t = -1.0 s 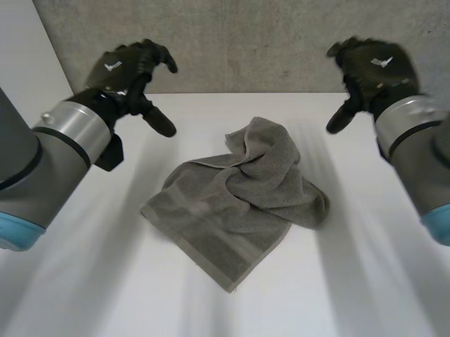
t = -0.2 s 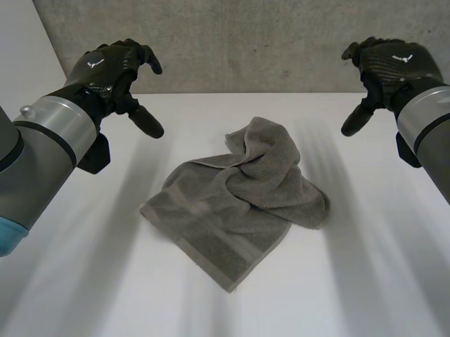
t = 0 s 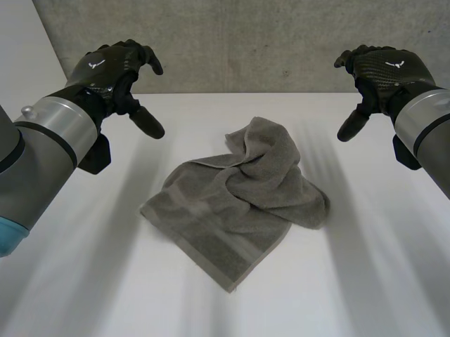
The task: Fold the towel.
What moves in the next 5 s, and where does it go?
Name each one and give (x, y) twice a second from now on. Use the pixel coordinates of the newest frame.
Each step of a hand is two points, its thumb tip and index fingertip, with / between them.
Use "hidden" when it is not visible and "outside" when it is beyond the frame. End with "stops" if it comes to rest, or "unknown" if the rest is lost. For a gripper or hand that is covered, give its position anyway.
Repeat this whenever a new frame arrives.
gray towel: (237, 200) (237, 200) (237, 200) (237, 200) (237, 200) (237, 199) (237, 198) (238, 194) (237, 187) (234, 187) (228, 185)
left hand: (161, 136)/(160, 73) (231, 245)/(259, 193) (224, 301)/(256, 243) (226, 293)/(256, 239) (226, 291)/(254, 242) (226, 281)/(249, 240) (223, 266)/(242, 234) (219, 255)/(236, 225) (194, 230)/(209, 205) (148, 203)/(158, 187) (109, 178)/(116, 166)
right hand: (341, 138)/(336, 66) (342, 143)/(334, 71) (340, 154)/(328, 86) (337, 204)/(317, 145) (328, 230)/(308, 174) (327, 236)/(308, 181) (327, 239)/(306, 185) (327, 240)/(305, 189) (325, 238)/(304, 187) (319, 233)/(301, 184) (307, 229)/(290, 183)

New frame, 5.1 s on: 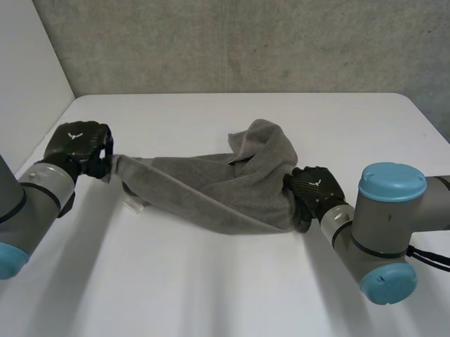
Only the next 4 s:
gray towel: (226, 183) (217, 179) (218, 149) (218, 173) (219, 183) (220, 159) (222, 120) (197, 42) (213, 147)
left hand: (103, 173)/(110, 161) (91, 165)/(96, 152) (87, 144)/(94, 131) (88, 152)/(94, 139) (89, 156)/(94, 143) (72, 121)/(77, 106) (44, 61)/(49, 42) outside (106, 135)/(114, 124)
right hand: (302, 229)/(286, 184) (295, 211)/(283, 188) (326, 114)/(313, 91) (327, 165)/(311, 128) (319, 196)/(306, 153) (340, 148)/(326, 109) (384, 56)/(363, 24) outside (320, 177)/(299, 159)

